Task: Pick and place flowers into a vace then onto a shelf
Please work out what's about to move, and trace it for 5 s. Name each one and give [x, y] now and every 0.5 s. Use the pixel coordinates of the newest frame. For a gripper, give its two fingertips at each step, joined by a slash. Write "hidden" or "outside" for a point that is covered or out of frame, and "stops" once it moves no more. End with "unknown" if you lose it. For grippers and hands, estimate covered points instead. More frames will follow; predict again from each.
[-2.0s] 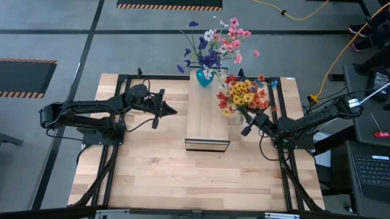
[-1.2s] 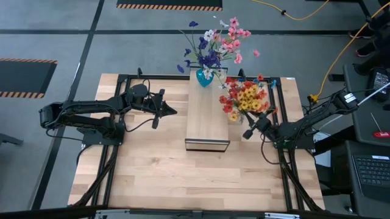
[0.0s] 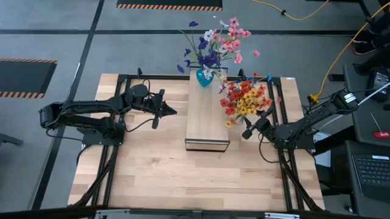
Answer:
robot's right gripper: [241, 113]/[247, 107] [242, 116]/[246, 111] [245, 119]/[249, 114] [245, 124]/[249, 119] [248, 131]/[249, 128] [249, 129]/[249, 129] [243, 141]/[243, 141] [251, 136]/[251, 136] [250, 130]/[251, 130] [248, 132]/[251, 128] [243, 127]/[250, 120]

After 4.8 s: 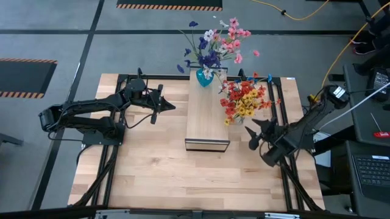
glass vase of red and yellow flowers: [244, 101] [244, 101] [244, 100] [244, 100] [244, 100] [246, 100] [252, 99] [257, 97] [244, 111] [230, 115] [212, 110]
robot's right gripper: [245, 127]/[252, 120] [239, 124]/[247, 116] [240, 121]/[249, 114] [239, 118]/[247, 112] [237, 114]/[246, 108] [236, 112]/[243, 107] [236, 111]/[241, 107] [244, 106]/[250, 101] [235, 115]/[238, 108] [218, 122]/[220, 114] [205, 119]/[207, 111]

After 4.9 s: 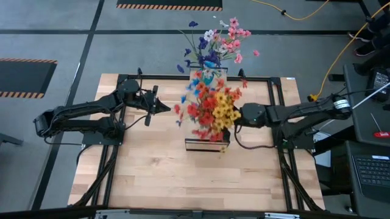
glass vase of red and yellow flowers: [212, 110] [210, 112] [207, 113] [205, 114] [205, 111] stops
robot's left gripper: [171, 110]/[171, 110] [171, 110]/[171, 110] [170, 110]/[170, 110] [170, 110]/[170, 110] [170, 110]/[170, 110] [170, 110]/[170, 110] [170, 110]/[170, 110] [166, 107]/[166, 107] [156, 104]/[156, 104] [151, 106]/[151, 106] [152, 108]/[152, 108]
robot's right gripper: [206, 120]/[208, 111] [202, 124]/[203, 115] [202, 124]/[203, 115] [202, 124]/[204, 115] [203, 126]/[204, 115] [207, 125]/[208, 112] [212, 125]/[214, 112] [223, 118]/[226, 107] [229, 117]/[229, 116] [229, 120]/[229, 119] [230, 123]/[231, 123]

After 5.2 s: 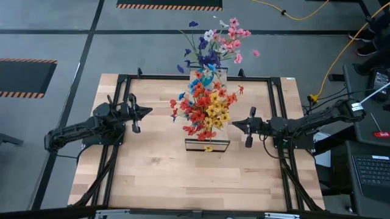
robot's right gripper: [232, 123]/[232, 123] [232, 124]/[232, 124] [237, 123]/[237, 123] [240, 122]/[240, 122] [240, 123]/[240, 122] [246, 130]/[246, 130] stops

